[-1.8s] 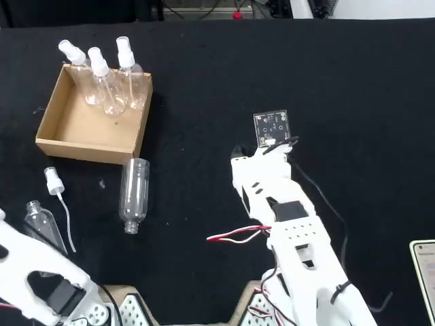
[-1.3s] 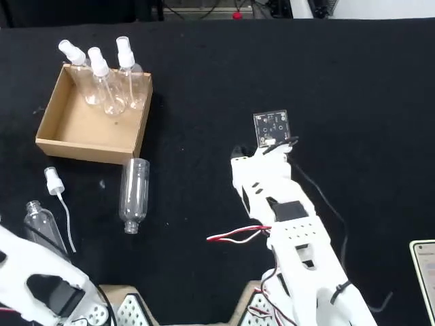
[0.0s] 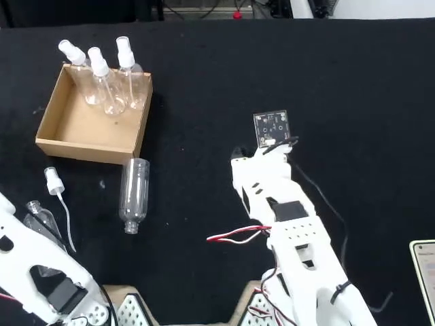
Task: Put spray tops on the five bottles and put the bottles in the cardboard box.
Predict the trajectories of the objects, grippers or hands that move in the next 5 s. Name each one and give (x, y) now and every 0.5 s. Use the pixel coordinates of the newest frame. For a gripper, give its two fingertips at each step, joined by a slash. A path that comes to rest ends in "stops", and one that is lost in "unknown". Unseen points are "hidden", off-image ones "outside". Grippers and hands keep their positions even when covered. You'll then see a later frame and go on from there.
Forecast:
clear plastic bottle: (135, 194) (135, 194) (135, 194) (135, 194) (135, 194) hidden (135, 194) (135, 194) (144, 198) (152, 217) (148, 207)
white spray top with tube: hidden hidden hidden hidden (207, 200) (211, 219) stops
left gripper: outside outside (60, 128)/(50, 125) (157, 156)/(145, 153) (233, 178)/(217, 174) (225, 173)/(194, 166) (170, 176)/(141, 174) (154, 195)/(120, 192) (160, 223)/(128, 204) (139, 247)/(130, 206) (127, 235)/(124, 197)
right gripper: (237, 147)/(243, 147) (258, 150)/(265, 149) (280, 155)/(288, 154) (306, 168)/(317, 167) (324, 178)/(338, 178) (311, 178)/(326, 178) (249, 184)/(266, 182) (237, 184)/(255, 181) (251, 181)/(269, 179) (251, 181)/(269, 179) (261, 179)/(279, 178)

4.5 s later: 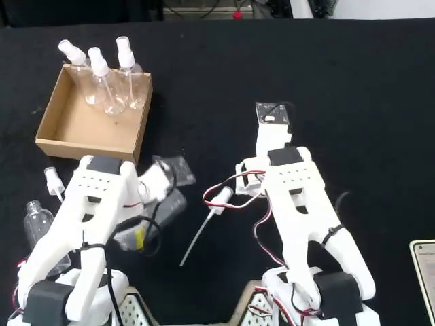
clear plastic bottle: (152, 217) (148, 207) (146, 210) (145, 212) (142, 202) (139, 193) (137, 186) (139, 190) (140, 200) (141, 206) (141, 206)
left gripper: (139, 247)/(130, 206) (127, 235)/(124, 197) (146, 208)/(123, 194) (165, 182)/(122, 190) (146, 198)/(117, 190) (126, 213)/(113, 190) (125, 205)/(110, 192) (155, 161)/(115, 199) (150, 167)/(114, 208) (151, 173)/(112, 218) (159, 177)/(112, 227)
right gripper: (251, 181)/(269, 179) (261, 179)/(279, 178) stops

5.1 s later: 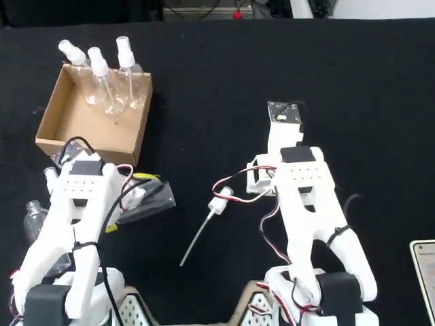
clear plastic bottle: (141, 206) (136, 205) (125, 214) (135, 225) (137, 214) (137, 214) (137, 214) (137, 218) (137, 218) (139, 219) (150, 225)
white spray top with tube: (211, 219) (211, 219) (211, 219) (211, 219) (211, 219) (213, 219) (235, 208) (258, 171) (258, 171) (259, 171) (268, 172)
left gripper: (160, 177)/(112, 228) (160, 181)/(114, 232) (141, 204)/(115, 232) (154, 209)/(119, 224) (155, 201)/(122, 201) (155, 201)/(122, 201) (155, 201)/(122, 201) (156, 205)/(123, 204) (156, 205)/(123, 204) (158, 207)/(125, 205) (168, 219)/(138, 211)
right gripper: (261, 179)/(279, 178) (261, 179)/(279, 178) (261, 179)/(279, 178) (249, 186)/(272, 185) (209, 194)/(239, 197) (213, 200)/(230, 205) (222, 192)/(239, 188) (243, 162)/(259, 154) (243, 162)/(259, 154) (245, 162)/(261, 154) (254, 161)/(271, 155)

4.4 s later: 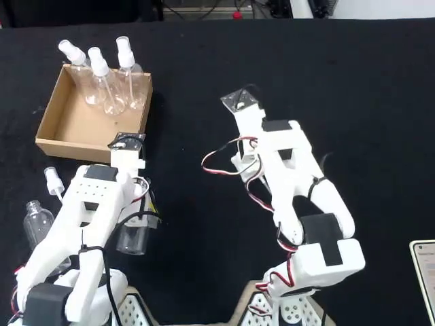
clear plastic bottle: (137, 218) (148, 224) (159, 230) (167, 235) (165, 233) (163, 232) (162, 218) (161, 200) (150, 178) (147, 173) (162, 177)
white spray top with tube: (258, 171) (266, 172) (275, 172) (283, 172) (293, 171) (303, 170) (306, 165) (296, 149) (253, 120) (196, 96) (184, 81)
left gripper: (156, 205)/(123, 204) (166, 217)/(135, 210) (177, 228)/(148, 216) (186, 236)/(158, 220) (188, 230)/(160, 215) (189, 224)/(161, 210) (191, 209)/(162, 195) (192, 189)/(160, 175) (181, 162)/(148, 149) (174, 154)/(139, 146) (189, 162)/(156, 151)
right gripper: (243, 162)/(259, 154) (252, 161)/(269, 155) (262, 161)/(278, 155) (271, 160)/(288, 155) (282, 158)/(299, 155) (293, 157)/(310, 154) (296, 151)/(313, 148) (287, 134)/(305, 132) (244, 97)/(263, 96) (184, 74)/(207, 74) (170, 61)/(196, 58)

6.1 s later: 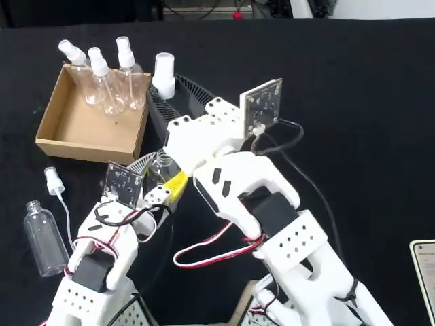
clear plastic bottle: (162, 177) (162, 177) (162, 177) (162, 177) (162, 177) (117, 162) (70, 144) (65, 128) (60, 112) (58, 102) (57, 100)
white spray top with tube: (164, 95) (163, 103) (171, 123) (168, 137) (164, 151) (113, 140) (61, 124) (56, 107) (51, 91) (49, 81) (48, 80)
left gripper: (190, 164)/(156, 152) (189, 163)/(156, 151) (189, 163)/(156, 151) (189, 163)/(156, 151) (189, 162)/(156, 151) (139, 137)/(101, 133) (88, 109)/(46, 113) (81, 96)/(42, 102) (74, 83)/(39, 90) (70, 75)/(38, 84) (70, 73)/(38, 82)
right gripper: (151, 87)/(175, 75) (150, 93)/(174, 81) (160, 114)/(185, 105) (158, 129)/(184, 114) (157, 143)/(184, 123) (184, 142)/(211, 126) (210, 138)/(238, 129) (210, 140)/(237, 131) (210, 142)/(236, 133) stops

